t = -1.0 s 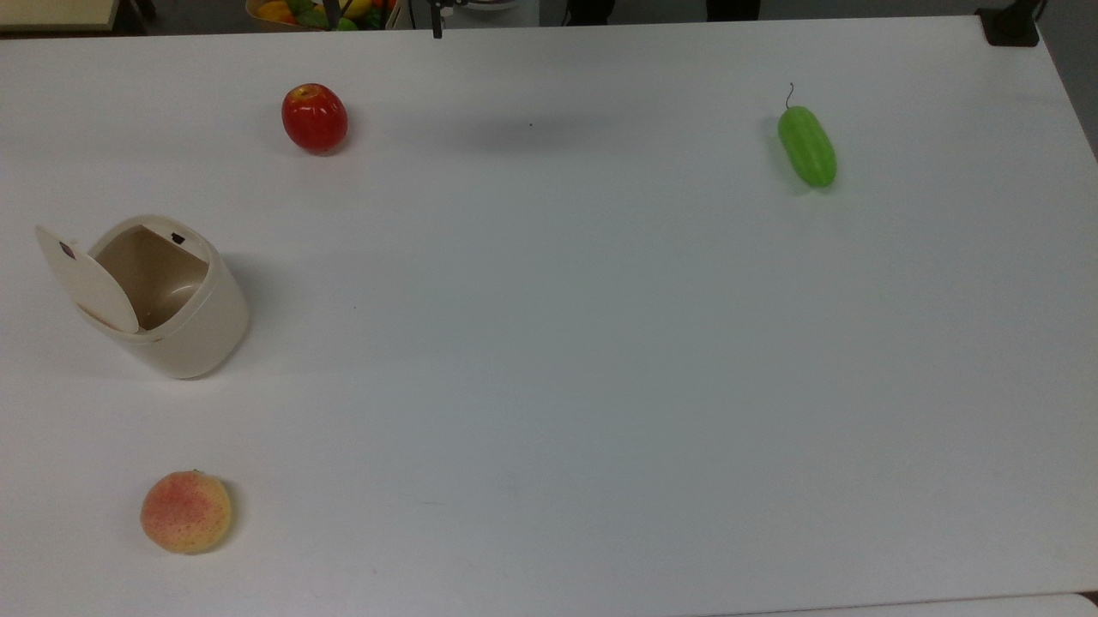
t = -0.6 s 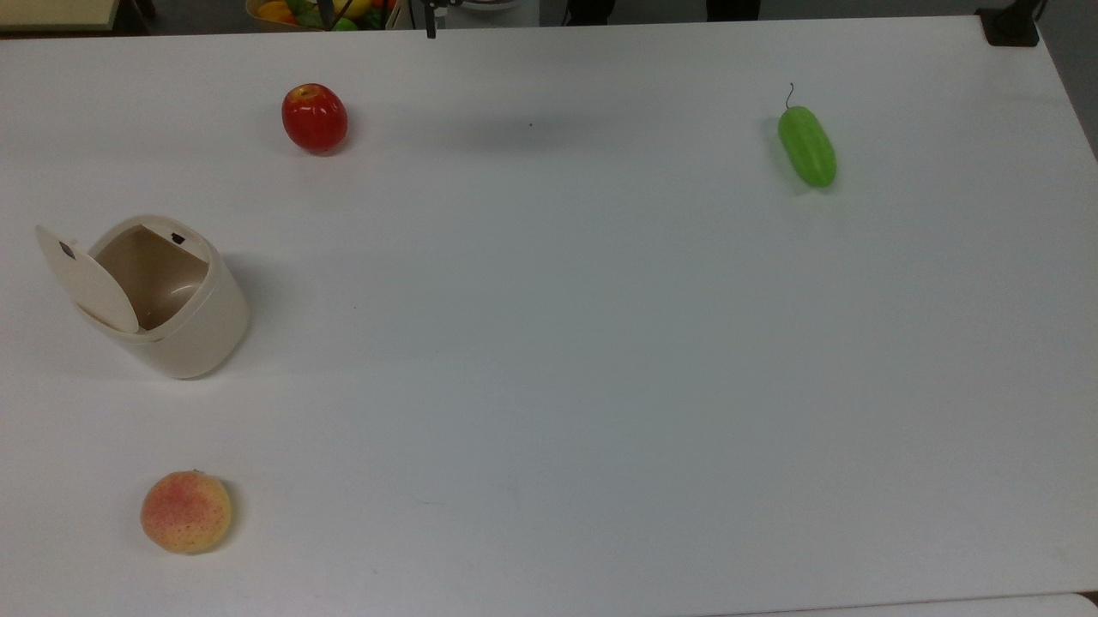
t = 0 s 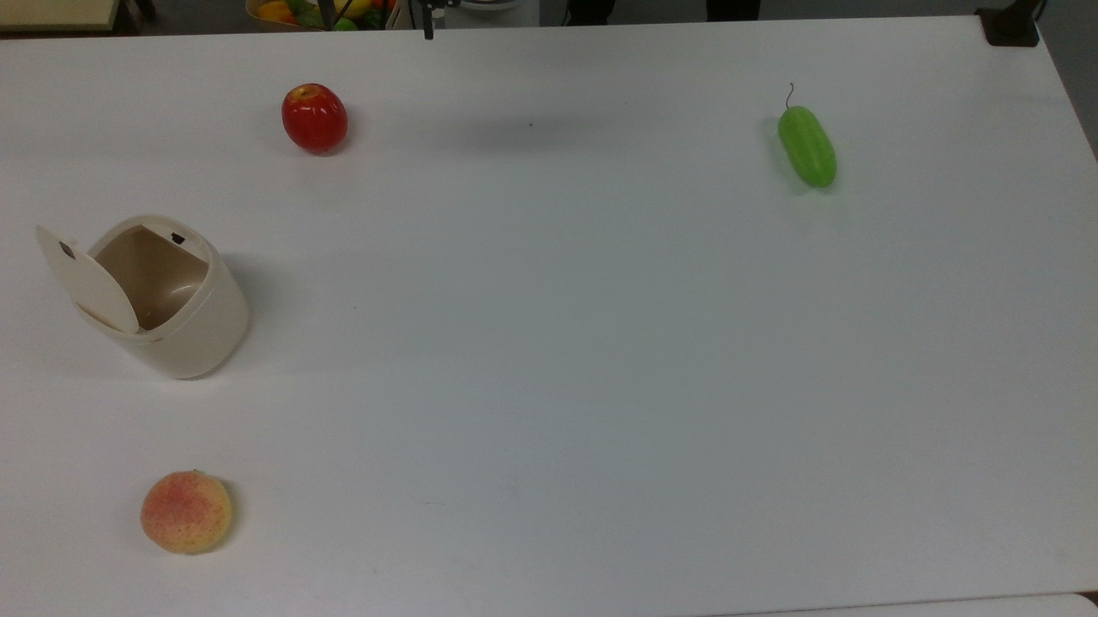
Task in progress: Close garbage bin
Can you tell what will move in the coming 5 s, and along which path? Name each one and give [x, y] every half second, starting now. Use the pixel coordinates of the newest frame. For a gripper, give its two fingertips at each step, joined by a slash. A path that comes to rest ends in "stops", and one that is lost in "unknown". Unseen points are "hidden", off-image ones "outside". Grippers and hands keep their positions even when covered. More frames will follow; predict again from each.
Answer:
white garbage bin lid: [89, 281] [89, 281] [89, 281] [89, 281] [89, 281] [90, 280] [104, 278] [131, 274] [140, 274] stops
gripper: [334, 21]/[427, 33] [364, 38]/[395, 42] [346, 43]/[347, 43] [177, 120]/[178, 120] [42, 170]/[43, 171] [15, 236]/[16, 237] [61, 251]/[62, 251] [140, 239]/[140, 239] [157, 239]/[158, 240] stops

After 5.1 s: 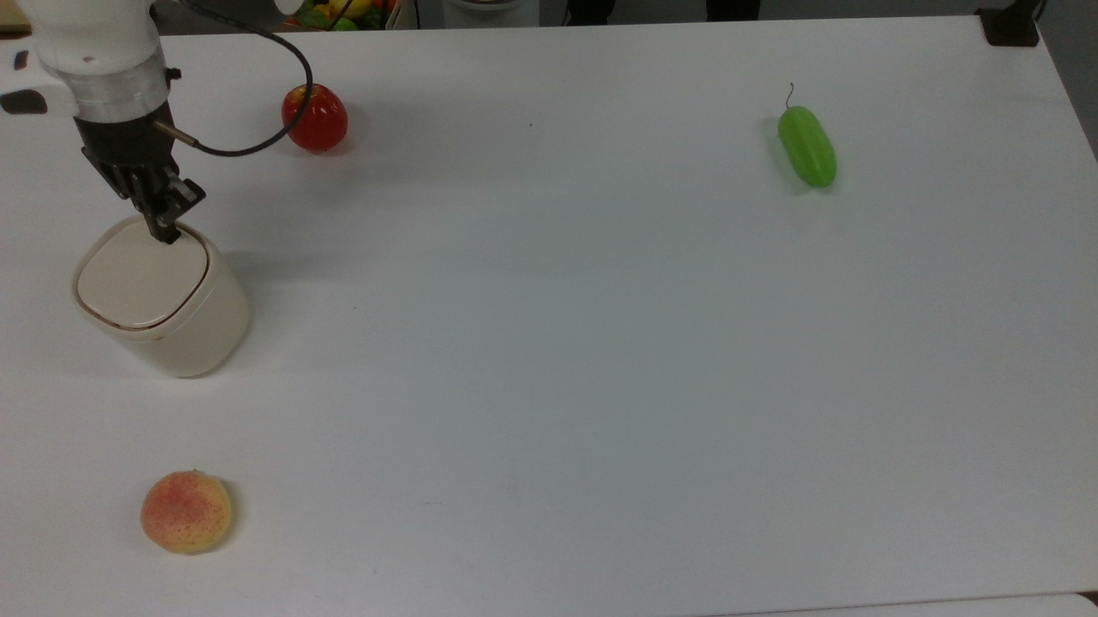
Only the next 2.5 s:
gripper: [163, 233]/[164, 233] [259, 190]/[260, 190] [395, 121]/[396, 121] [410, 38]/[411, 38] [383, 1]/[419, 4] outside

